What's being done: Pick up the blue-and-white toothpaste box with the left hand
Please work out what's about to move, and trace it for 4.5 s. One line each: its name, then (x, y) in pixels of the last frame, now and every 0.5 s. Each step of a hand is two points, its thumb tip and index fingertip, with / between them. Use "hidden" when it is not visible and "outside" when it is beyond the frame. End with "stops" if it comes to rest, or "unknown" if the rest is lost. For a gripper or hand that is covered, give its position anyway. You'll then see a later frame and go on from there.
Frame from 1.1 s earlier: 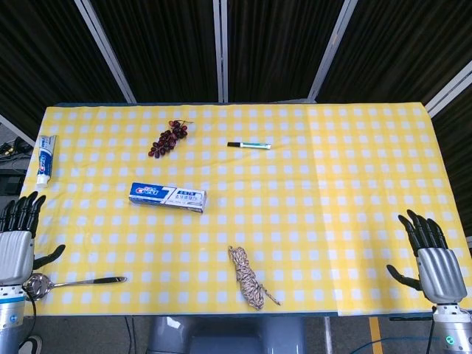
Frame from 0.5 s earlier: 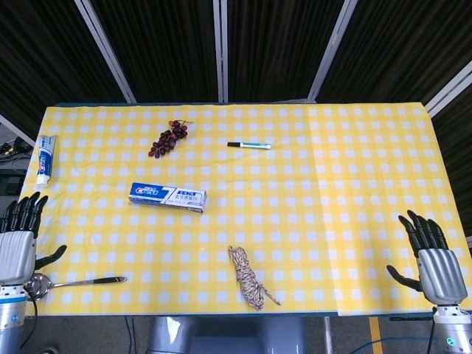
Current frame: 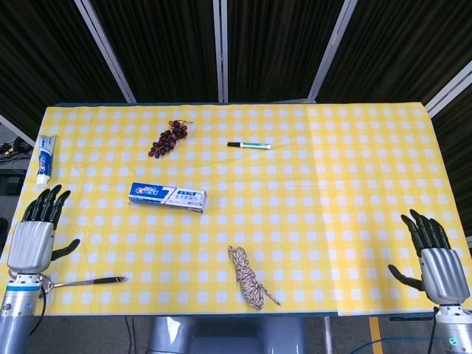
blue-and-white toothpaste box: (167, 198) (167, 198) (167, 198) (167, 198) (167, 201) (162, 191) (150, 166) (123, 129) (122, 126) (148, 162)
blue-and-white toothpaste tube: hidden hidden hidden hidden hidden hidden hidden (148, 145) (213, 166) (219, 156)
marker with black cap: (249, 145) (249, 145) (249, 145) (249, 145) (249, 145) (249, 145) (249, 145) (249, 145) (251, 142) (253, 136)
left robot hand: (78, 240)/(69, 192) (109, 222)/(113, 182) (141, 209)/(152, 174) (153, 212)/(164, 178) (156, 211)/(166, 189) (151, 203)/(161, 180) (137, 179)/(150, 153) (118, 147)/(139, 121) (117, 145)/(140, 121) (134, 175)/(151, 146)
right robot hand: (389, 265)/(402, 215) (395, 263)/(411, 212) (401, 260)/(420, 209) (403, 258)/(423, 208) (405, 257)/(426, 207) (404, 258)/(425, 208) (406, 258)/(427, 207) (403, 260)/(424, 209) stops

